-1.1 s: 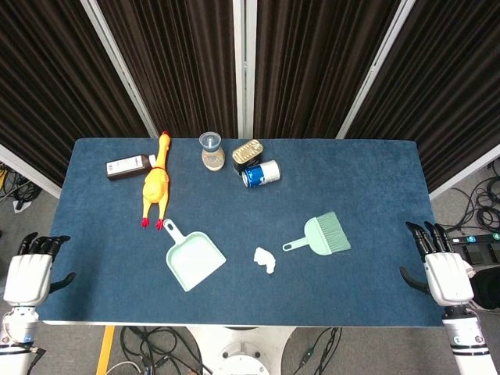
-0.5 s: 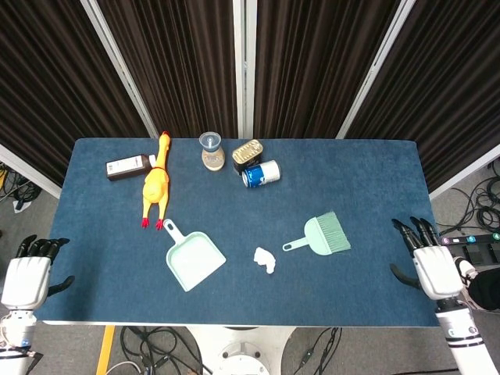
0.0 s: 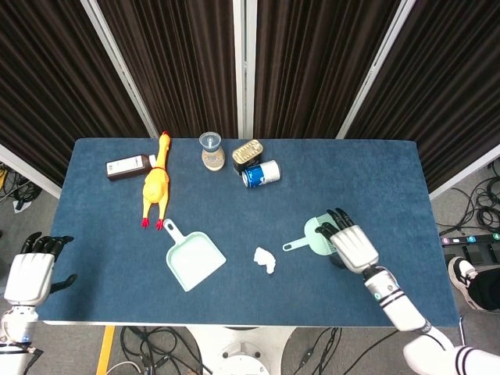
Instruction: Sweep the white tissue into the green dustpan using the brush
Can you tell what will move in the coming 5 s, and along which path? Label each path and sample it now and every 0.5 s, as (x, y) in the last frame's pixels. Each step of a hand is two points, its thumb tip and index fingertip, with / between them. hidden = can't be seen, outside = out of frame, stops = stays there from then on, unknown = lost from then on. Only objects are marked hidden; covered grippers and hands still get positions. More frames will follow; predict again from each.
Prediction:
green hand brush: (321, 234) (321, 234) (321, 234) (325, 230) (340, 215) (351, 206) (355, 208) (357, 210) (355, 212) (341, 225) (310, 247)
green dustpan: (194, 257) (194, 257) (194, 257) (194, 257) (194, 257) (194, 257) (194, 257) (194, 257) (193, 252) (195, 248) (203, 251)
left robot hand: (77, 275)/(73, 238) (77, 275)/(73, 238) (76, 274)/(73, 237) (88, 267)/(90, 231) (121, 252)/(134, 219) (153, 236)/(169, 212) (171, 234)/(187, 217) (172, 234)/(186, 219) (167, 237)/(179, 220) (161, 245)/(171, 225) (167, 252)/(175, 234)
right robot hand: (330, 257)/(316, 230) (298, 247)/(287, 234) (295, 246)/(285, 233) (300, 244)/(290, 230) (316, 229)/(307, 212) (327, 218)/(320, 200) (331, 219)/(324, 202) (332, 220)/(326, 203) (332, 222)/(326, 205) (322, 233)/(316, 217) (295, 253)/(289, 237)

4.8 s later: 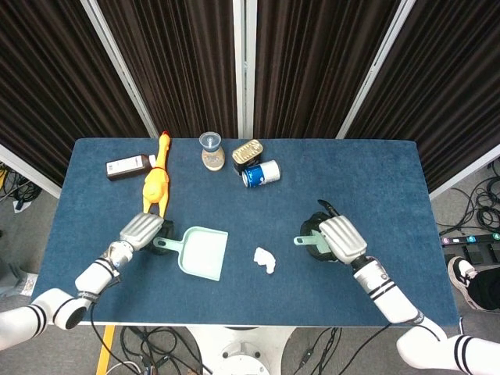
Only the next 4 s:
green hand brush: (324, 242) (289, 255) (268, 260) (244, 255) (226, 251) (226, 247) (262, 230) (313, 234) (309, 236)
green dustpan: (198, 252) (209, 251) (214, 253) (217, 254) (222, 255) (222, 253) (220, 255) (216, 251) (216, 249)
crumpled white tissue: (265, 259) (265, 259) hidden hidden hidden hidden (220, 255) (216, 250) (216, 249)
left robot hand: (162, 252)/(171, 233) (174, 253)/(181, 236) (179, 256)/(185, 239) (182, 257)/(188, 241) (186, 258)/(193, 242) (187, 258)/(193, 241) (184, 259)/(190, 242) (180, 255)/(188, 237) (166, 243)/(176, 211)
right robot hand: (307, 247)/(302, 232) (276, 261)/(270, 245) (256, 265)/(252, 250) (233, 260)/(228, 246) (214, 255)/(211, 242) (214, 250)/(210, 237) (249, 235)/(244, 221) (292, 248)/(281, 232) (305, 235)/(287, 207)

